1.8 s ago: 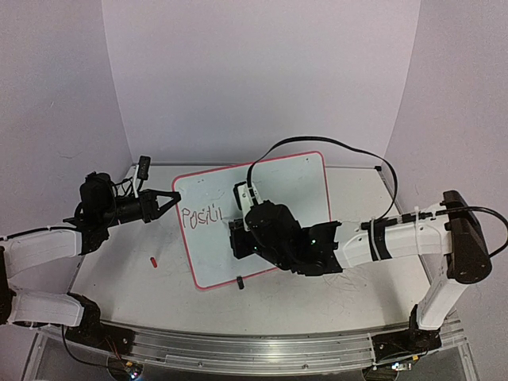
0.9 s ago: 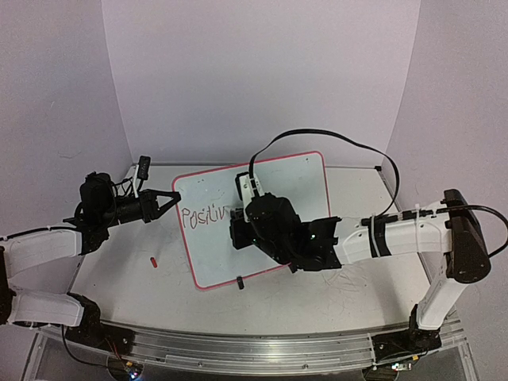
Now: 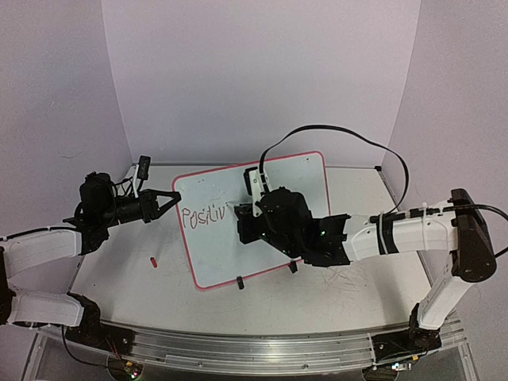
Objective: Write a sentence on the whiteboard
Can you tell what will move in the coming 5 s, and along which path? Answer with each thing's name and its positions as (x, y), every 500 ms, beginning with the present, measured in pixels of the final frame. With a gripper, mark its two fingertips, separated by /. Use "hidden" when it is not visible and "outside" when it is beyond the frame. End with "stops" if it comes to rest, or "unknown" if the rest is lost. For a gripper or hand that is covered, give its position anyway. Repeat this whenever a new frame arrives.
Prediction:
red marker with white barrel: (238, 206) (241, 206) (240, 210) (239, 212) (239, 216) (240, 221) (240, 221) (240, 209) (242, 201) (241, 204) (242, 210)
right gripper: (235, 208)/(240, 205) (238, 208)/(244, 205) (237, 212)/(242, 209) (236, 213)/(241, 210) (236, 218)/(242, 215) (237, 223)/(242, 220) (237, 222)/(242, 219) (237, 210)/(243, 207) (239, 202)/(245, 199) (238, 206)/(244, 203) (239, 211)/(244, 208)

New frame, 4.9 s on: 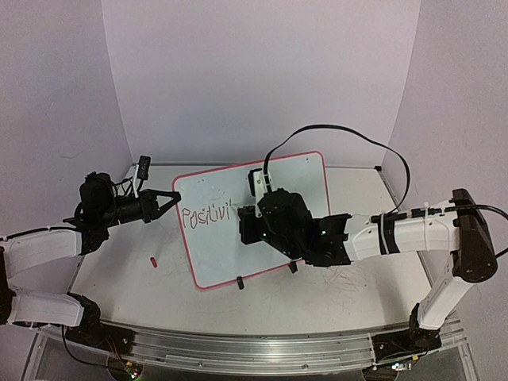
red marker with white barrel: (241, 208) (244, 217) (242, 212) (240, 208) (240, 211) (243, 211) (247, 210) (247, 211) (247, 215) (249, 217) (250, 210)
right gripper: (238, 210)/(244, 206) (241, 219)/(246, 216) (239, 213)/(244, 210) (237, 210)/(242, 207) (237, 213)/(242, 210) (240, 213)/(245, 210) (243, 211)/(249, 208) (243, 212)/(249, 209) (244, 217)/(250, 214) (246, 219)/(252, 216) (247, 211)/(252, 208)

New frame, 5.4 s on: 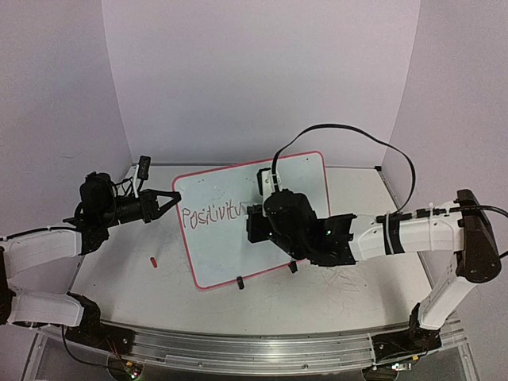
red marker with white barrel: (251, 206) (252, 220) (249, 227) (263, 214) (268, 209) (269, 209) (269, 208) (265, 206) (262, 205) (264, 209) (266, 212)
right gripper: (248, 208)/(253, 205) (249, 221)/(255, 218) (246, 229)/(252, 225) (260, 216)/(265, 212) (265, 211)/(270, 208) (266, 210)/(271, 207) (265, 210)/(271, 207) (262, 208)/(267, 205) (259, 207)/(265, 204) (260, 211)/(266, 208) (263, 213)/(269, 210)

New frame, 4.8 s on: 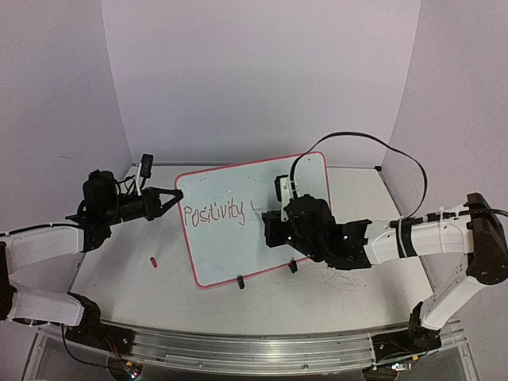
red marker with white barrel: (265, 213) (268, 210) (271, 208) (272, 209) (275, 204) (276, 199) (274, 200) (276, 202) (276, 206) stops
right gripper: (262, 214)/(268, 211) (265, 212)/(270, 209) (268, 210)/(273, 206) (269, 210)/(275, 207) (272, 205)/(277, 202) (273, 201)/(279, 198) (271, 201)/(277, 198) (273, 204)/(278, 201) (273, 208)/(278, 205) stops

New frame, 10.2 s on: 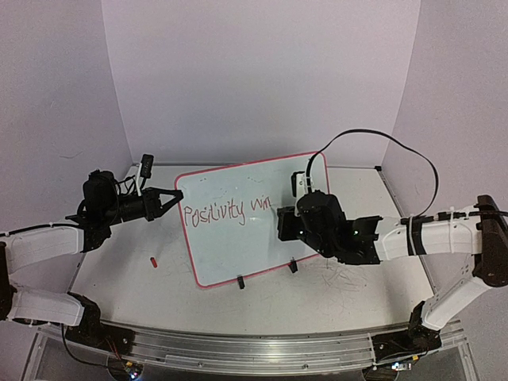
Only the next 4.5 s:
red marker with white barrel: (280, 209) (285, 202) (284, 199) (281, 200) (281, 204) (283, 209) (285, 212) (290, 208) stops
right gripper: (277, 210)/(283, 207) (281, 204)/(287, 201) (280, 201)/(286, 199) (278, 202)/(283, 199) (278, 205)/(284, 203) (280, 210)/(285, 208) (282, 213)/(287, 210) (287, 209)/(293, 206) stops

